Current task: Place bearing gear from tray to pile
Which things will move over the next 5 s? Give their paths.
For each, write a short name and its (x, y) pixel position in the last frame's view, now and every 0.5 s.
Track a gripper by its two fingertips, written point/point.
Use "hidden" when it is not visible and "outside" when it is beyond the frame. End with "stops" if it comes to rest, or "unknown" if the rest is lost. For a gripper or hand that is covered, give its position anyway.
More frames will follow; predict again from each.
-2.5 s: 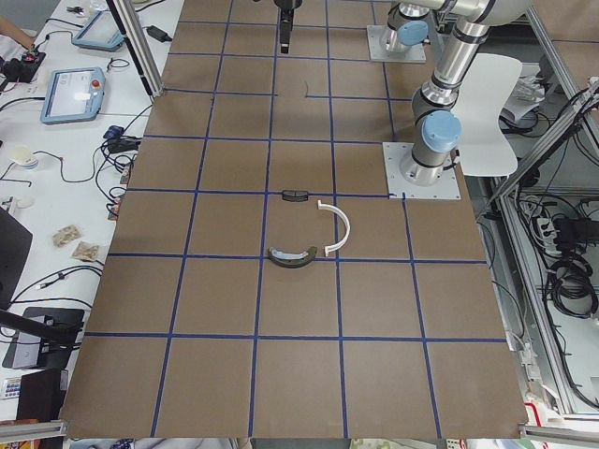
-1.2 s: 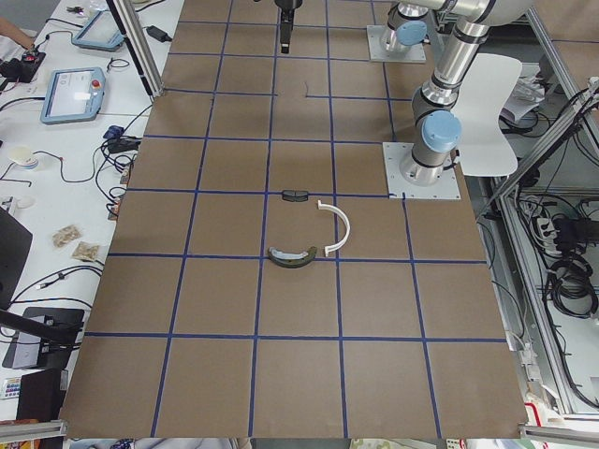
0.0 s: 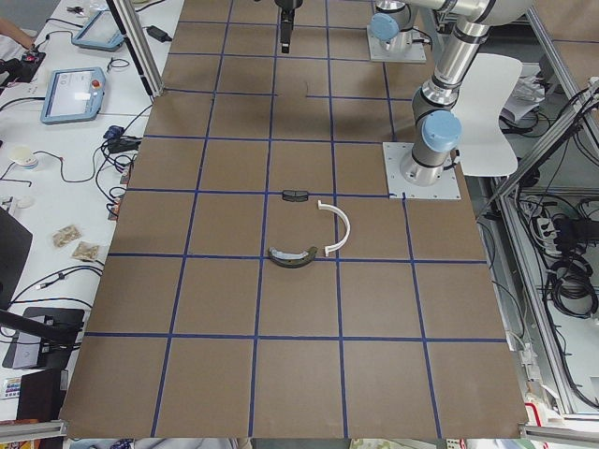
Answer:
small black bearing gear: hidden hidden hidden hidden hidden hidden hidden hidden hidden (261, 18) (267, 51)
robot's right gripper: outside outside outside outside outside outside outside outside outside (263, 23)/(263, 20) (266, 73)/(267, 69)

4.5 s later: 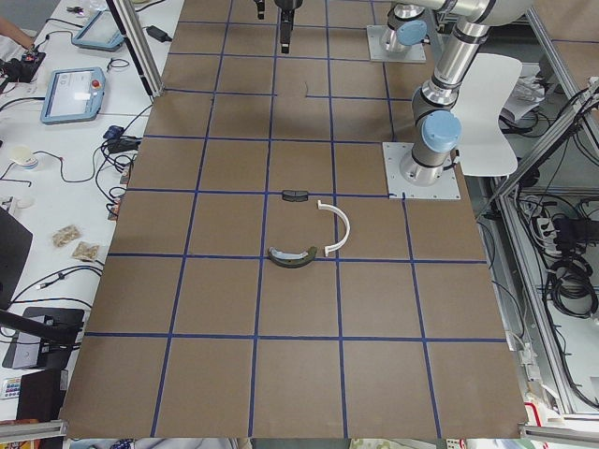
small black bearing gear: (261, 18) (268, 54) (274, 88) (275, 95) stops
robot's left gripper: (285, 55)/(287, 36) (285, 55)/(287, 36) (285, 55)/(288, 36) (285, 55)/(287, 36) (284, 62)/(286, 43) (281, 72)/(281, 54) (280, 93)/(278, 77) (281, 101)/(279, 86) (279, 104)/(276, 90) stops
robot's right gripper: (263, 27)/(262, 24) (267, 75)/(268, 71) (276, 90)/(277, 87) (277, 93)/(277, 86) (267, 48)/(267, 35) outside outside outside outside outside outside

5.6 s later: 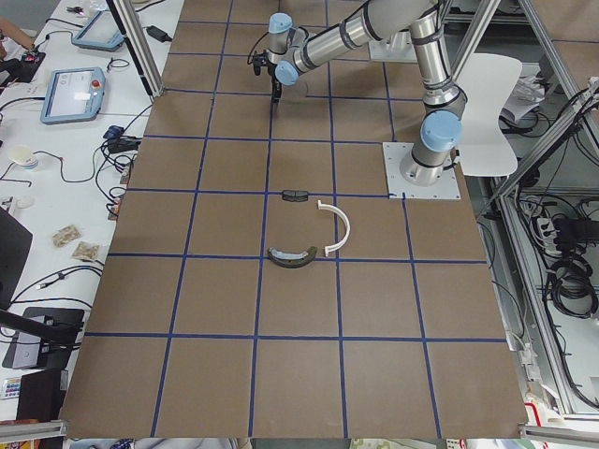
small black bearing gear: (275, 99) (269, 120) (263, 141) (259, 168) (265, 208) (279, 218) (290, 226) stops
small black bearing gear: hidden hidden hidden hidden hidden hidden (273, 53) (274, 86) hidden hidden hidden
robot's left gripper: (276, 102)/(276, 96) (275, 100)/(275, 96) (267, 125)/(268, 121) (260, 172)/(262, 168) (272, 223)/(274, 218) (288, 230)/(290, 224) (290, 228)/(293, 218) (269, 215)/(277, 197) (255, 180)/(265, 164) (256, 152)/(264, 137) (268, 116)/(271, 100)
robot's right gripper: outside outside outside outside outside (274, 3)/outside (276, 61)/(278, 58) (276, 91)/(278, 88) (275, 89)/(279, 80) (268, 39)/(273, 26) outside

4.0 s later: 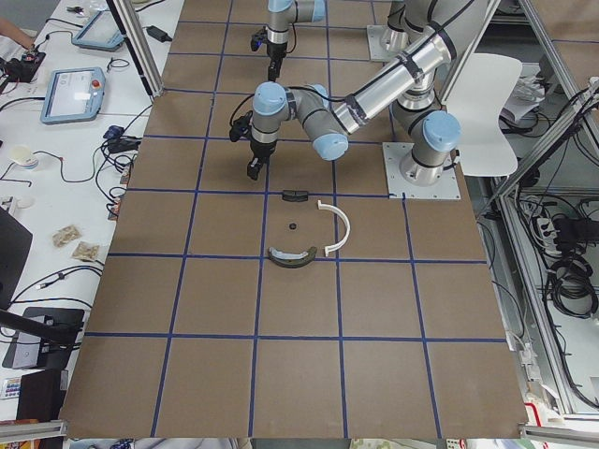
small black bearing gear: hidden hidden hidden hidden (272, 95) (272, 95) (272, 95) (272, 99) (272, 131) (272, 164) (277, 192)
robot's left gripper: (255, 181)/(265, 165) (256, 153)/(264, 137) (268, 116)/(271, 101) (273, 97)/(274, 82) (274, 97)/(274, 86) (273, 100)/(273, 90) (273, 100)/(272, 92) (272, 97)/(272, 93) (266, 105)/(267, 101) (270, 154)/(272, 150) (285, 203)/(288, 197)
robot's right gripper: (275, 89)/(279, 80) (268, 40)/(273, 27) outside outside outside outside outside stops

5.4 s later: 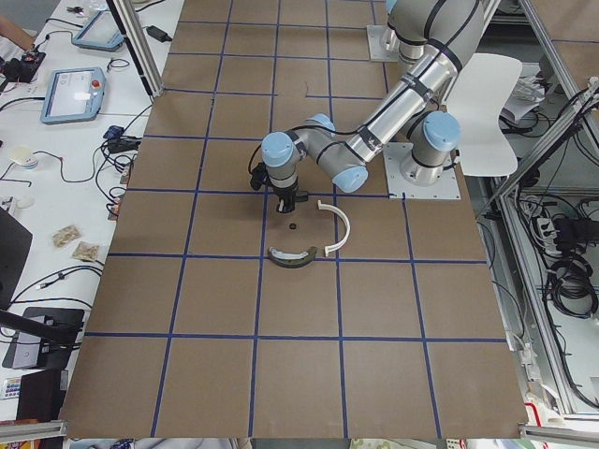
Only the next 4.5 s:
small black bearing gear: (284, 210) (286, 214) (288, 218) stops
robot's left gripper: (291, 211)/(293, 205) (293, 216)/(295, 210) (293, 218)/(295, 212) (291, 220)/(293, 215) (284, 219)/(289, 203) (269, 175)/(277, 160) (270, 126)/(275, 110) (279, 78)/(284, 60) (283, 64)/(288, 46) (286, 61)/(291, 43)

